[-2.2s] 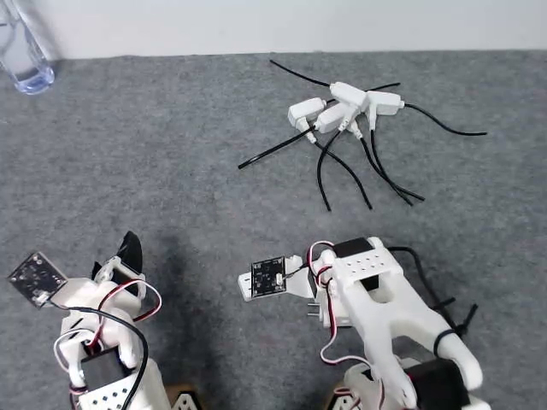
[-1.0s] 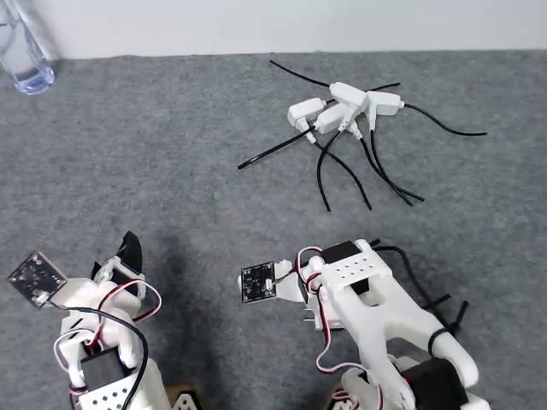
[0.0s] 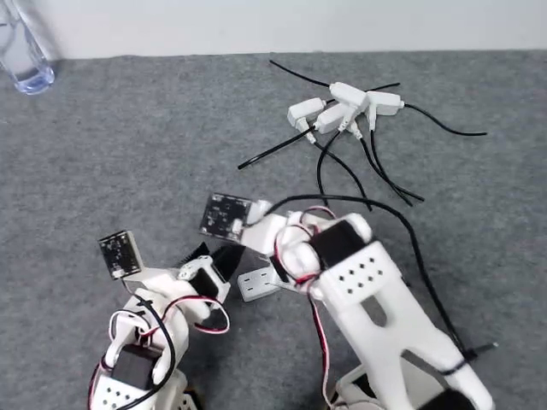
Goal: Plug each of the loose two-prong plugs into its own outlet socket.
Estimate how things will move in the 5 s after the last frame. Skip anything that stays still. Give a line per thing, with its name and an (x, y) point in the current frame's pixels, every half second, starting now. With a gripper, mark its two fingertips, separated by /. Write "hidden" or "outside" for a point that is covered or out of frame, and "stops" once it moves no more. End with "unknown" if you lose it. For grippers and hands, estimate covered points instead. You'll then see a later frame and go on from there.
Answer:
white two-prong plug with black cord: (284, 275) (267, 276) (274, 270) (287, 260) (268, 272) (270, 270) (273, 272) (273, 272) (281, 271) (306, 274) (341, 284)
right gripper: (278, 284)/(284, 265) (262, 285)/(267, 266) (269, 279)/(274, 260) (282, 269)/(287, 249) (263, 282)/(267, 262) (266, 279)/(270, 260) (268, 281)/(273, 261) (268, 280)/(274, 260) (278, 278)/(284, 257) (309, 278)/(317, 255) (354, 285)/(361, 259)

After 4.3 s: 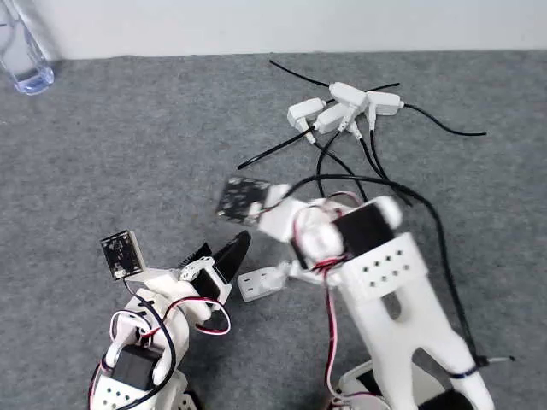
white two-prong plug with black cord: (292, 270) (327, 280) (362, 290) (362, 290) (362, 290) (362, 290) (361, 295) (357, 296) (348, 292) (339, 289) (311, 267)
right gripper: (291, 275)/(299, 253) (336, 282)/(343, 258) (381, 289)/(387, 262) (364, 307)/(362, 278) (362, 307)/(361, 277) (362, 304)/(362, 278) (356, 304)/(360, 284) (354, 305)/(356, 284) (345, 301)/(347, 281) (335, 298)/(338, 277) (307, 277)/(310, 257)

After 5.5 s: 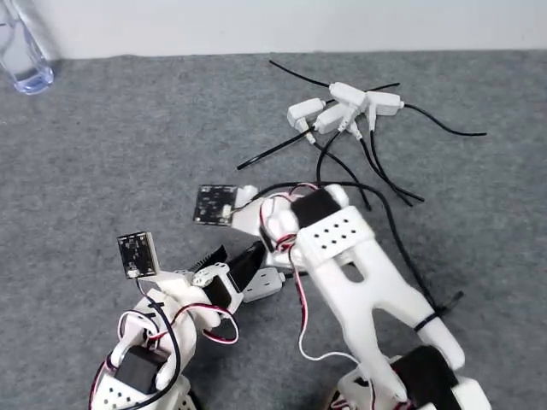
white two-prong plug with black cord: (283, 258) (279, 255) (285, 253) (288, 258) (286, 257) (284, 256) (283, 255) hidden (288, 269) (288, 271) (287, 273)
right gripper: (279, 267)/(281, 248) (275, 263)/(278, 244) (281, 261)/(284, 243) (284, 267)/(286, 248) (282, 266)/(285, 246) (279, 265)/(284, 245) (282, 261)/(287, 241) (296, 251)/(302, 231) (287, 271)/(292, 251) (282, 280)/(288, 260) (281, 282)/(288, 262)

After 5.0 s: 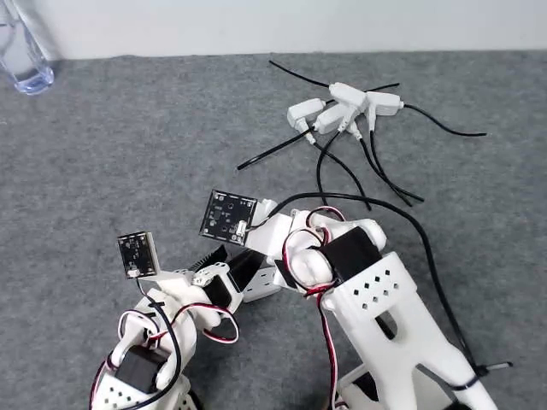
white two-prong plug with black cord: (287, 273) (281, 272) (280, 272) (278, 269) (277, 269) (277, 270) (277, 270) hidden hidden (268, 275) (264, 276)
left gripper: (223, 245)/(265, 239) (220, 242)/(259, 238) (220, 241)/(259, 237) (218, 238)/(258, 234) (219, 239)/(258, 235) (219, 240)/(258, 237) (221, 242)/(261, 238) (211, 242)/(251, 237) (127, 251)/(162, 221) (91, 267)/(122, 233) (92, 267)/(123, 233)
right gripper: (281, 282)/(288, 262) (276, 281)/(283, 261) (275, 280)/(282, 261) (273, 278)/(279, 258) (272, 278)/(279, 258) (272, 278)/(279, 259) (282, 278)/(289, 258) (298, 281)/(304, 261) (290, 288)/(291, 268) (268, 285)/(261, 266) (265, 287)/(257, 267)

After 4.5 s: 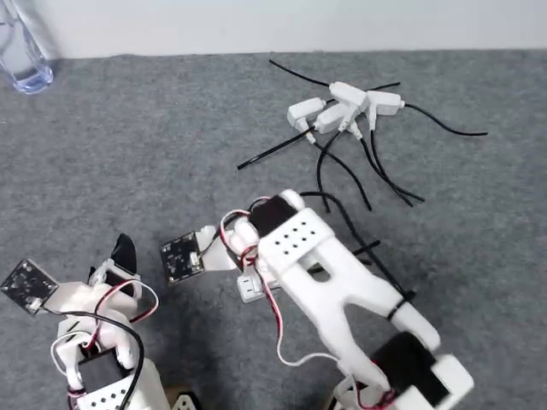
white outlet socket with black cord: (261, 284) (261, 284) (261, 284) (259, 283) (257, 283) (257, 284) (257, 283) (257, 282) (260, 272) (263, 263) hidden
white two-prong plug with black cord: (268, 275) (264, 276) (261, 278) (259, 278) (257, 279) (257, 280) (257, 278) (257, 277) hidden hidden hidden
right gripper: (268, 285)/(261, 266) (265, 287)/(257, 267) (262, 288)/(254, 269) (261, 292)/(251, 269) (261, 296)/(250, 268) (260, 297)/(251, 270) (259, 296)/(253, 269) (258, 294)/(254, 268) (261, 284)/(259, 259) (291, 260)/(296, 236) (328, 192)/(346, 167)

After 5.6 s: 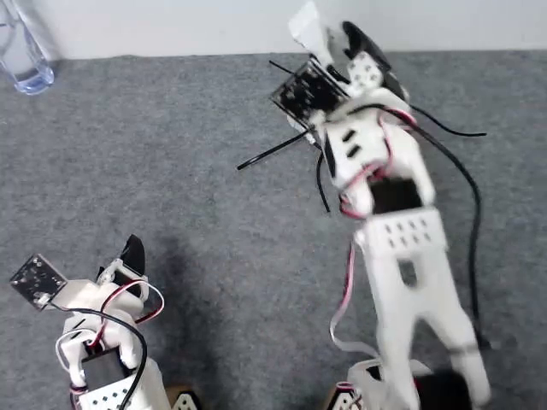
white outlet socket with black cord: (311, 31) (307, 50) (303, 69) (298, 89) stops
left gripper: (101, 266)/(133, 235) (101, 266)/(133, 235) (101, 266)/(133, 235) (101, 266)/(133, 235) (101, 266)/(133, 235) (101, 266)/(135, 235) (101, 265)/(136, 235) (115, 266)/(147, 239) (140, 272)/(165, 250) (149, 283)/(170, 268) (152, 287)/(173, 275)
right gripper: (313, 56)/(346, 22) (310, 71)/(338, 42) (307, 85)/(331, 63) (304, 99)/(323, 83) (299, 56)/(330, 17) (339, 106)/(358, 71) (379, 157)/(385, 125) (402, 214)/(409, 196) (395, 275)/(413, 275) (386, 295)/(400, 295) (383, 298)/(397, 297)

